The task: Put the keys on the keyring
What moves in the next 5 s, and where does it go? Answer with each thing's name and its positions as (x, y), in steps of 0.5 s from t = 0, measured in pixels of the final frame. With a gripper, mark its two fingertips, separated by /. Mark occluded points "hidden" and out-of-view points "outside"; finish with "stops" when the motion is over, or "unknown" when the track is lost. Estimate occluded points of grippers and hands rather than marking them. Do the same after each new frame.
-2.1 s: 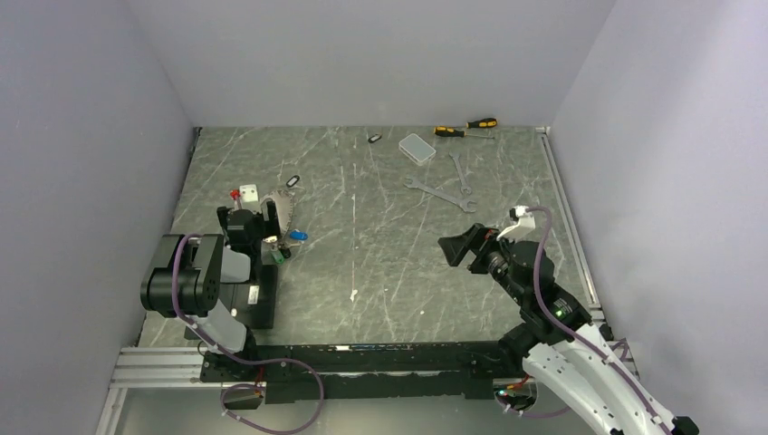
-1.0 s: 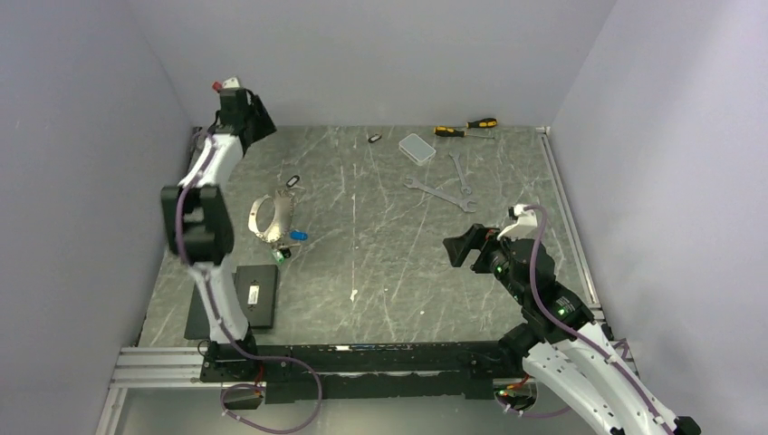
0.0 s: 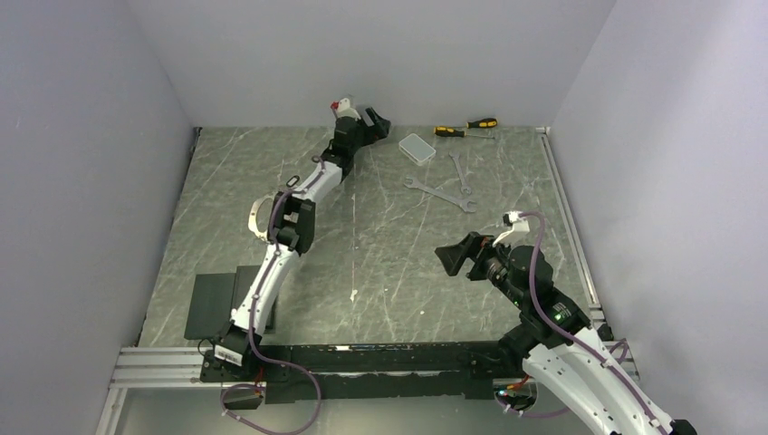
key with black tag: hidden hidden hidden hidden hidden hidden hidden hidden (398, 273) (399, 301) (396, 308)
robot's left gripper: (368, 130)/(389, 124) (375, 131)/(394, 124) (387, 149)/(406, 142) (399, 175)/(416, 177) (399, 156)/(414, 160) (397, 158)/(408, 161) (402, 159)/(406, 159) (401, 164)/(401, 164) (392, 186)/(392, 186) (394, 299)/(394, 299) (360, 280)/(390, 299)
robot's right gripper: (438, 248)/(465, 248) (442, 249)/(470, 250) (458, 255)/(482, 255) (467, 263)/(492, 261) (459, 263)/(485, 261) (457, 264)/(483, 262) (456, 264)/(483, 262) (455, 265)/(482, 262) (453, 259)/(481, 256) (450, 258)/(478, 255) (444, 248)/(473, 244)

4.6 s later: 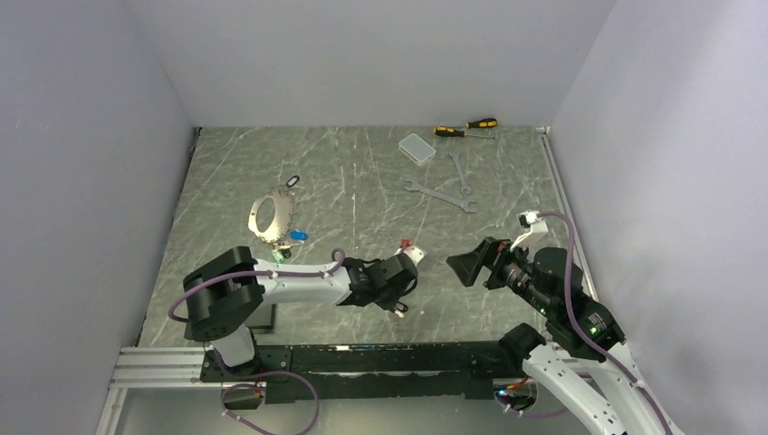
large metal keyring with tagged keys: (272, 219) (272, 219) (272, 219) (273, 219) (274, 219) (275, 219) (287, 223) (332, 237) (370, 252) (374, 255) (369, 251)
robot's left gripper: (392, 297)/(392, 297) (356, 275)/(386, 293) (247, 244)/(291, 249) (235, 241)/(279, 243) (242, 239)/(285, 242) (242, 238)/(285, 241) (244, 238)/(287, 241) (250, 239)/(291, 244) (260, 239)/(299, 246) (263, 239)/(302, 247) (266, 238)/(305, 248)
robot's right gripper: (449, 257)/(477, 254) (440, 244)/(470, 240) (368, 228)/(397, 220) (308, 218)/(325, 201) (287, 216)/(297, 202) (293, 214)/(295, 212) (307, 219)/(308, 219) (367, 236)/(367, 236) (409, 259)/(409, 259) (397, 253)/(397, 253) (400, 251)/(400, 251)

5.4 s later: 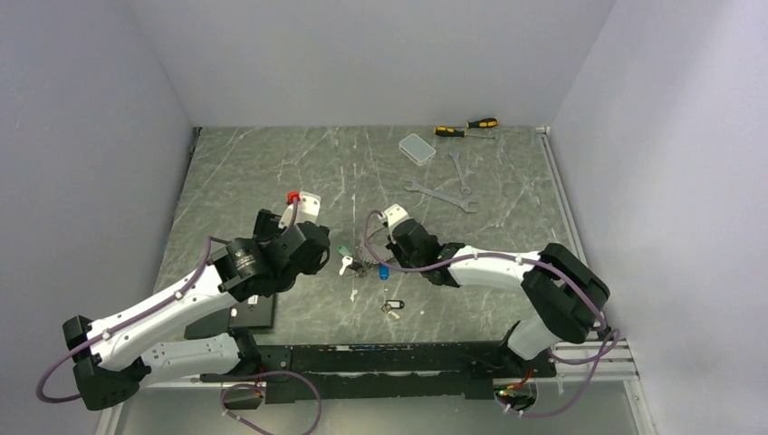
large metal keyring with tagged keys: (372, 251) (374, 249) (376, 246) (376, 246) (376, 246) (375, 246) (375, 249) (376, 254) (377, 270) (378, 286) (378, 288)
robot's left gripper: (269, 238)/(307, 248) (269, 238)/(307, 248) (268, 236)/(306, 246) (271, 236)/(308, 247) (271, 236)/(308, 247) (271, 236)/(308, 247) (271, 236)/(308, 247) (289, 242)/(322, 256) (346, 257)/(359, 269) (376, 258)/(382, 276) (386, 263)/(388, 273)
robot's right gripper: (402, 253)/(402, 253) (394, 257)/(401, 251) (402, 233)/(418, 226) (407, 254)/(419, 247) (406, 250)/(415, 244) (407, 247)/(412, 243) (404, 247)/(404, 247) (406, 258)/(406, 258) (396, 263)/(396, 263) (392, 269)/(392, 269) (391, 271)/(391, 271)

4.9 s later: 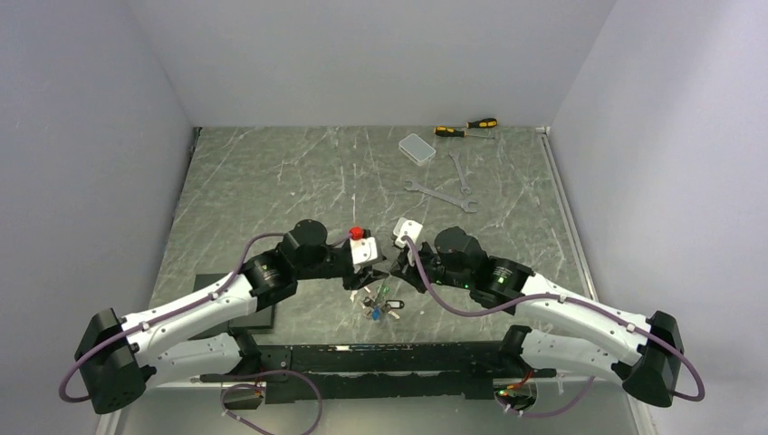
large metal keyring with tagged keys: (378, 288) (378, 288) (378, 288) (378, 288) (379, 287) (390, 272) (385, 280) (381, 288) (387, 281) (389, 270) (384, 270)
robot's left gripper: (386, 259)/(388, 274) (387, 269)/(387, 271) (388, 270)/(388, 273) (387, 271)/(387, 271) (380, 275)/(380, 275) (385, 258)/(385, 258) (379, 272)/(379, 272) (380, 274)/(380, 274) (387, 267)/(387, 267) stops
robot's right gripper: (392, 271)/(392, 271) (391, 273)/(391, 273) (391, 273)/(391, 273) (388, 280)/(400, 255) (399, 289)/(406, 263) (394, 292)/(399, 267) (387, 292)/(391, 269) (384, 289)/(386, 273) (385, 285)/(387, 270) (390, 275)/(394, 261) (393, 272)/(397, 258)

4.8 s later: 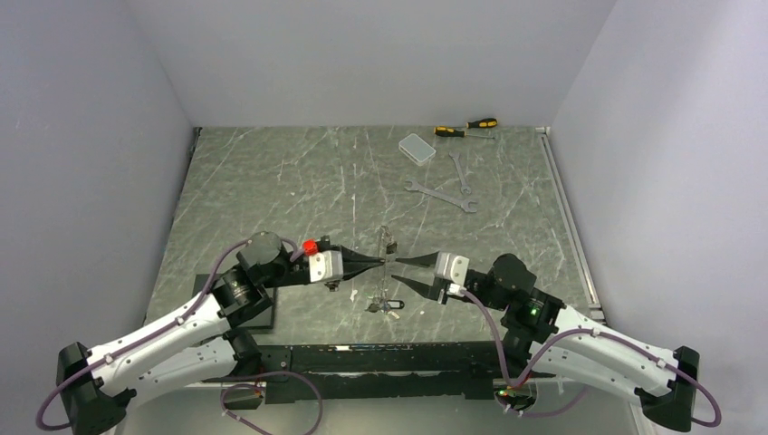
large metal keyring with tagged keys: (384, 268) (385, 274) (389, 276) (387, 272) (374, 268) (352, 267) (330, 259) (323, 257) (324, 256) (324, 254) (324, 249)
robot's left gripper: (384, 261)/(384, 261) (384, 263)/(384, 263) (385, 266)/(385, 266) (387, 267)/(387, 267) (370, 249)/(370, 249) (337, 248)/(337, 248) (330, 247)/(330, 247) (322, 240)/(322, 240) stops
robot's right gripper: (392, 274)/(395, 260) (391, 274)/(394, 259) (390, 273)/(393, 259) (387, 272)/(390, 257) (406, 255)/(414, 242) (395, 286)/(402, 276) (379, 297)/(383, 289) (380, 310)/(383, 302) (378, 307)/(381, 301) stops

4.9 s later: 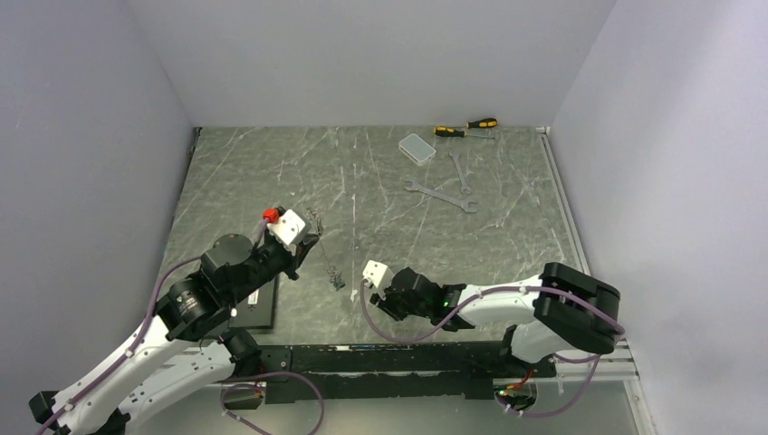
key with black tag: hidden hidden hidden (378, 309) (378, 309) (380, 293) (373, 282) (366, 283) stops
large metal keyring with tagged keys: (324, 249) (320, 250) (333, 256) (345, 263) (355, 278) stops
robot's left gripper: (318, 236)/(318, 236) (317, 236)/(317, 236) (319, 236)/(319, 236) (343, 258)/(343, 258) (353, 274)/(353, 274) stops
robot's right gripper: (378, 304)/(382, 295) (379, 297)/(380, 296) (380, 288)/(380, 288) (378, 305)/(378, 305) (379, 305)/(379, 305) (382, 286)/(382, 286) (375, 273)/(375, 272) (371, 273)/(371, 273) (360, 275)/(360, 275) (360, 272)/(360, 272) (366, 270)/(366, 270)

